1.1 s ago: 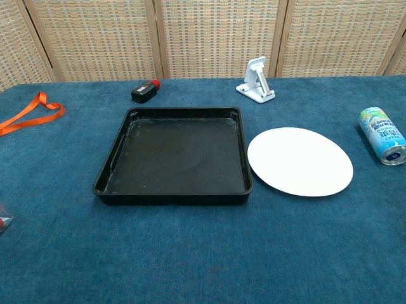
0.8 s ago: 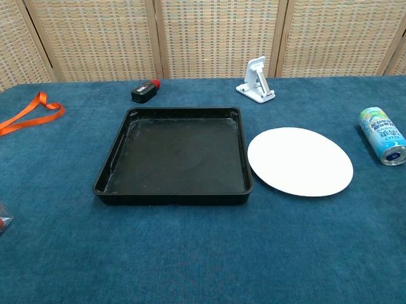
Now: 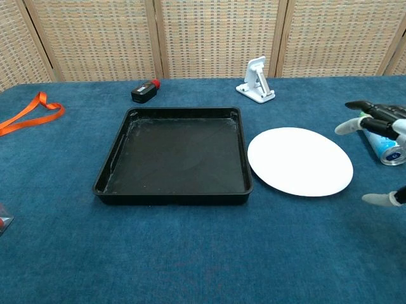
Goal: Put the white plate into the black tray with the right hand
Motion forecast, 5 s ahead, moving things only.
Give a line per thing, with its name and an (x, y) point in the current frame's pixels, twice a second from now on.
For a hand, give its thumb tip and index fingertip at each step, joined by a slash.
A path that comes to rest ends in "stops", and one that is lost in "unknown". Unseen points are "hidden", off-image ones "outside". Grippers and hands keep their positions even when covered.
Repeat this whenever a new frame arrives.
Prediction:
white plate: (300, 161) (300, 161) (300, 161) (300, 161) (298, 159) (298, 157) (298, 153) (300, 149) (305, 130) (294, 101) (249, 92)
five-fingered robot hand: (363, 198)/(336, 131) (340, 201)/(321, 154) (330, 204)/(314, 163) (320, 199)/(311, 168) (315, 197)/(309, 170) (314, 190)/(311, 171) (315, 180)/(319, 170) (314, 174)/(325, 169) (315, 157)/(329, 156) (305, 130)/(319, 130) (263, 124)/(276, 122)

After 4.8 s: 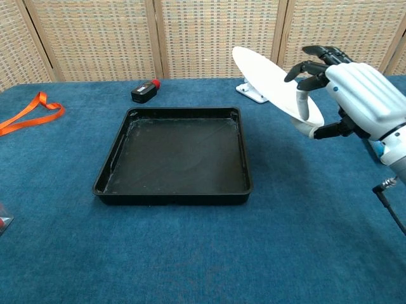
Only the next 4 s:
white plate: (278, 87) (216, 97) (184, 120) (176, 129) (185, 146) (191, 146) (192, 149) (192, 150) (192, 153)
five-fingered robot hand: (291, 119)/(305, 119) (230, 129)/(244, 126) (198, 149)/(210, 145) (186, 156)/(196, 152) (196, 171)/(184, 137) (206, 163)/(182, 101) (208, 168)/(186, 101) (212, 176)/(189, 109) (229, 177)/(205, 107)

